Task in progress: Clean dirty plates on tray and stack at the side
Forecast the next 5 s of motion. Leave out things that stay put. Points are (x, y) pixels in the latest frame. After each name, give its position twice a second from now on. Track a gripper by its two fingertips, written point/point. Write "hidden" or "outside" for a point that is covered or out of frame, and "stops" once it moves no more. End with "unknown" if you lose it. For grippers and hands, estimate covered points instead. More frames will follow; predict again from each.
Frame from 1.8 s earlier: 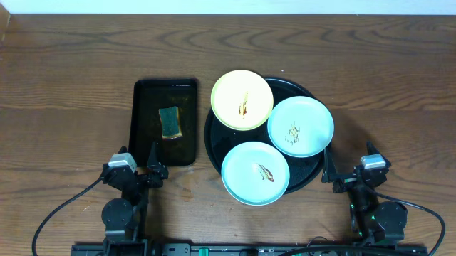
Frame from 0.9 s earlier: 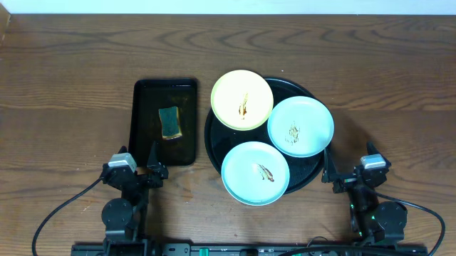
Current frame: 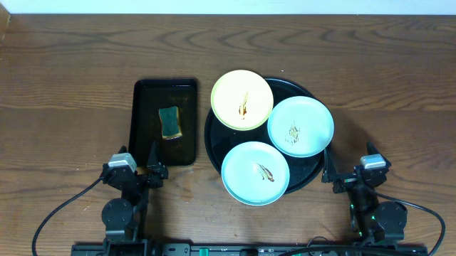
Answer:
robot's left gripper: (126, 148)/(154, 144) (128, 148)/(156, 144) (136, 141)/(164, 137) (142, 132)/(169, 127) (144, 136)/(171, 130) stops

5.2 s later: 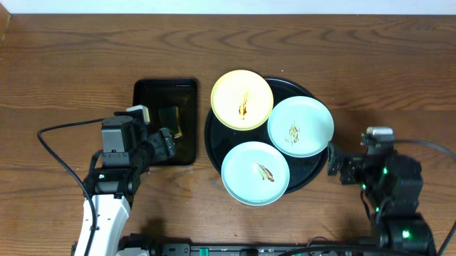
robot's left gripper: (146, 139)/(172, 133) (148, 142)/(174, 136) (133, 119)/(162, 114) (137, 109)/(165, 104) (154, 120)/(178, 116) (161, 126)/(181, 123) (163, 125)/(179, 122) (164, 122)/(179, 120) (166, 122)/(178, 121) (172, 123)/(173, 123) (171, 126)/(172, 126)
robot's right gripper: (329, 143)/(367, 142) (329, 127)/(366, 126) (332, 126)/(366, 128) (329, 129)/(363, 131) (329, 129)/(363, 132) (330, 129)/(362, 132) (330, 129)/(362, 132) (330, 129)/(362, 132) (330, 130)/(362, 133) (330, 132)/(361, 135) (332, 127)/(361, 130)

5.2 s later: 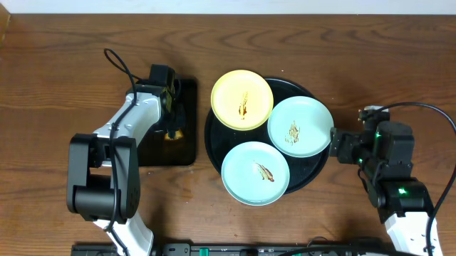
green and yellow sponge: (172, 125) (170, 124) (172, 129) (171, 128) (170, 123) (164, 92) (161, 79) (158, 72) (163, 98) (171, 116) (200, 106)
robot's left gripper: (171, 126)/(172, 126) (168, 123)/(170, 123) (170, 129)/(171, 129) (170, 129)/(171, 129) (168, 122)/(169, 122) (162, 94)/(163, 94) (155, 78)/(156, 78) (155, 78)/(156, 78) (156, 86)/(157, 86) (165, 122)/(166, 122) (194, 103)/(195, 103)
robot's right gripper: (331, 130)/(361, 133) (327, 130)/(354, 134) (323, 126)/(342, 130) (328, 130)/(331, 130) stops

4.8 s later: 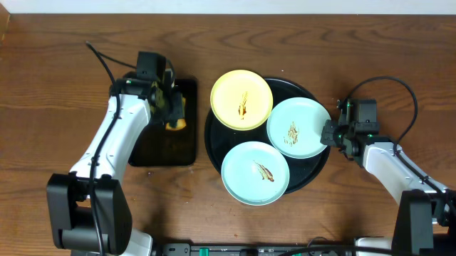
green and yellow sponge: (175, 114) (236, 93) (290, 124) (297, 138) (287, 128) (288, 119) (295, 128) (288, 131) (281, 121) (239, 103) (223, 98)
robot's left gripper: (175, 113)/(176, 113) (238, 93)/(239, 93) (292, 129)/(293, 129) (294, 136)/(295, 137) (285, 122)/(286, 123) (284, 113)/(285, 114) (297, 129)/(299, 129) (280, 129)/(281, 130) (273, 115)/(274, 116) (234, 99)/(235, 100) (205, 93)/(206, 93)
robot's right gripper: (330, 130)/(330, 130) (330, 130)/(330, 130) (330, 131)/(330, 131) (330, 131)/(330, 131) (330, 134)/(330, 134) (329, 134)/(332, 134) (329, 134)/(331, 135) (329, 132)/(330, 132) (320, 125)/(332, 128) (316, 129)/(327, 132) (311, 135)/(319, 136)

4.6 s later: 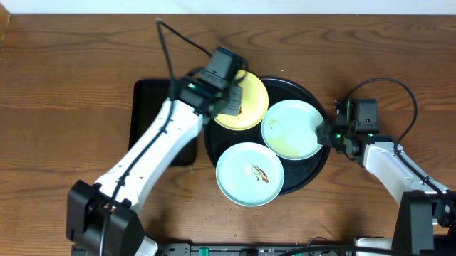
green and yellow sponge: (229, 99) (221, 98) (213, 98) stops
pale green plate: (294, 129) (293, 128) (292, 126) (294, 122) (298, 117) (302, 122) (300, 109) (305, 116) (335, 105) (383, 111) (388, 117)
robot's left gripper: (223, 97)/(224, 97) (205, 93)/(206, 93) (205, 94)/(206, 94) (204, 96)/(206, 96) stops
robot's right gripper: (317, 130)/(326, 132) (311, 138)/(317, 139) (315, 132)/(315, 132) (338, 111)/(338, 111) (324, 103)/(324, 103) (329, 111)/(329, 111) (329, 100)/(329, 100) (328, 101)/(328, 101) (372, 102)/(372, 102) (422, 129)/(422, 129) (413, 131)/(415, 134)

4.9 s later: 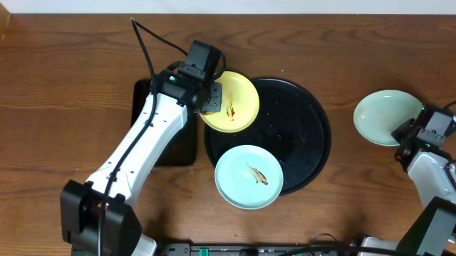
green and yellow sponge: (210, 98) (210, 98) (210, 98) (210, 98) (231, 114) (252, 129) (273, 144) (282, 146) (282, 150) (282, 148) (268, 136)
pale green plate: (389, 117) (385, 118) (382, 119) stops
light blue plate: (249, 177) (249, 177) (249, 177) (249, 177) (254, 170) (260, 162) (266, 155) (267, 156) (268, 155) (273, 151) (284, 136)
robot's left gripper: (203, 98)/(205, 98) (203, 98)/(205, 98) (203, 98)/(205, 98) (203, 98)/(205, 98) (204, 98)/(205, 98) (235, 108)/(237, 108) (271, 142)/(273, 142) (280, 144)/(282, 144) (282, 149)/(283, 149) (282, 149)/(284, 149) (268, 136)/(270, 136)
robot's right gripper: (418, 135)/(418, 135) (359, 123)/(364, 126) (288, 159)/(296, 160) (281, 174)/(286, 174) (283, 162)/(283, 162) (294, 148)/(294, 148) (297, 150)/(297, 150) (299, 151)/(299, 151) (301, 151)/(301, 151) (304, 150)/(304, 150) (305, 127)/(315, 128)

